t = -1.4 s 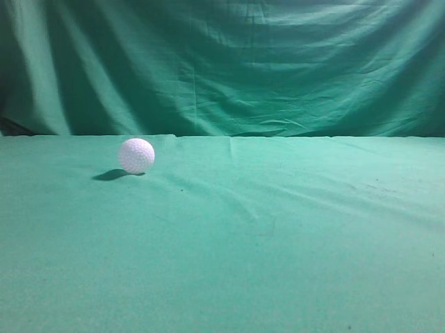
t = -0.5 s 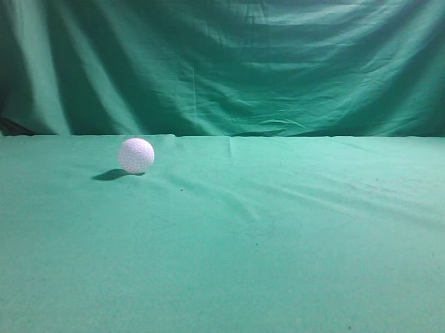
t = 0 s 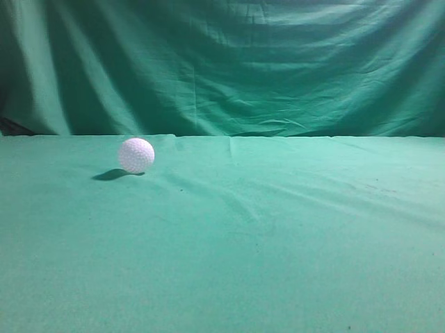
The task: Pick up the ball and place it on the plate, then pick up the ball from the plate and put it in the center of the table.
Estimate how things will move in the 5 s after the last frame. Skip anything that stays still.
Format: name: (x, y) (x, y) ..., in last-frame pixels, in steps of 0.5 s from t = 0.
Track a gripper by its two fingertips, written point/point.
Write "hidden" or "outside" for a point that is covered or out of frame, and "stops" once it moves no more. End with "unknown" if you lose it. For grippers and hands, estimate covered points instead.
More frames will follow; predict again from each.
white dimpled ball: (136, 155) (136, 155) (136, 155) (136, 155) (136, 155) (136, 155) (136, 155) (135, 155) (90, 80) (55, 19) hidden
left gripper: outside outside outside outside outside (126, 98)/(143, 96) (120, 139)/(154, 142) (120, 166)/(157, 172) (76, 93)/(111, 99) (40, 34)/(76, 40) outside

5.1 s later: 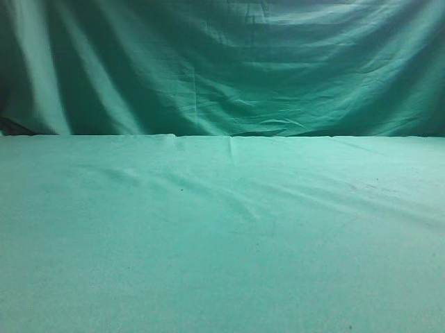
white dimpled ball: hidden hidden hidden hidden (78, 176) (198, 181) (315, 185) (365, 187) (372, 188) stops

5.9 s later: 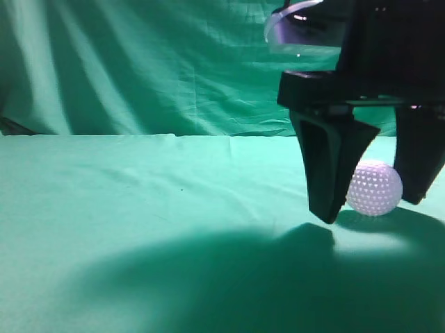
white dimpled ball: (373, 188) (341, 154) (251, 72) (169, 127) (143, 151) stops
right gripper: (323, 219)/(412, 201) (312, 182)/(365, 173) (225, 92)/(270, 91) (148, 147)/(188, 141) (110, 163)/(168, 154) outside outside outside outside outside outside

